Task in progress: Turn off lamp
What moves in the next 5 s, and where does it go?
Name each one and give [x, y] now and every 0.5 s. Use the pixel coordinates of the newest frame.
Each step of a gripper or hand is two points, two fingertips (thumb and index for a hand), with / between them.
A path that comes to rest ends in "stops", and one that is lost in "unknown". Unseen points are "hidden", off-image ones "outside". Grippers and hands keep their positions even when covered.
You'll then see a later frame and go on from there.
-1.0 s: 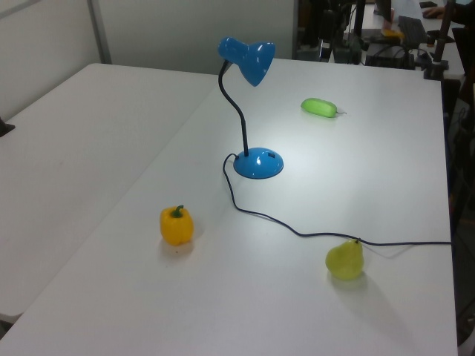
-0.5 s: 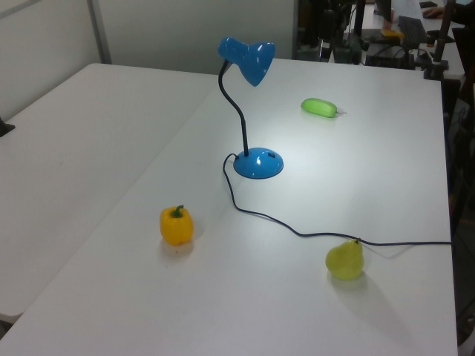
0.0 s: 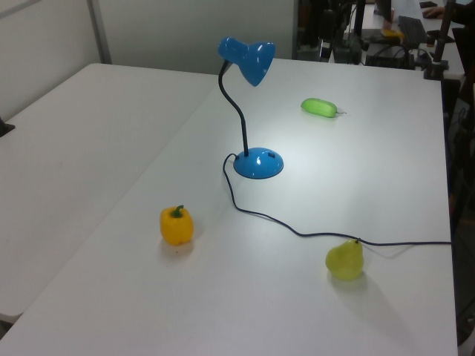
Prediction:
gripper: [336, 47]/[325, 57] [334, 51]/[326, 59] [330, 58]/[329, 58] [329, 58]/[329, 58] [329, 61]/[329, 61] [328, 77]/[328, 77] [310, 104]/[310, 104] [300, 125]/[300, 125] [289, 139]/[289, 139] [279, 146]/[279, 146] [273, 150]/[273, 150]

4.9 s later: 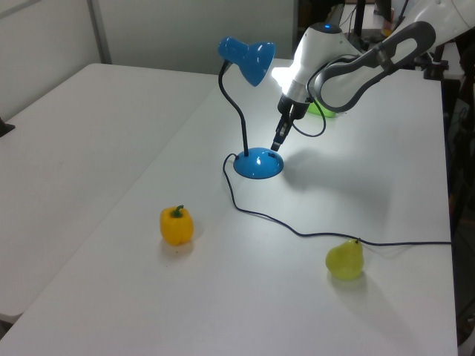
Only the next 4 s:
human hand: outside outside outside outside outside [428, 16]/[423, 13] [428, 16]/[422, 11] [429, 15]/[423, 10] [438, 6]/[433, 2]
gripper: [275, 150]/[275, 150] [273, 154]/[273, 154] [273, 154]/[273, 154] [277, 157]/[277, 157] [288, 161]/[288, 161] [323, 130]/[322, 135] [353, 78]/[348, 91] [352, 51]/[342, 62] [334, 48]/[326, 59]

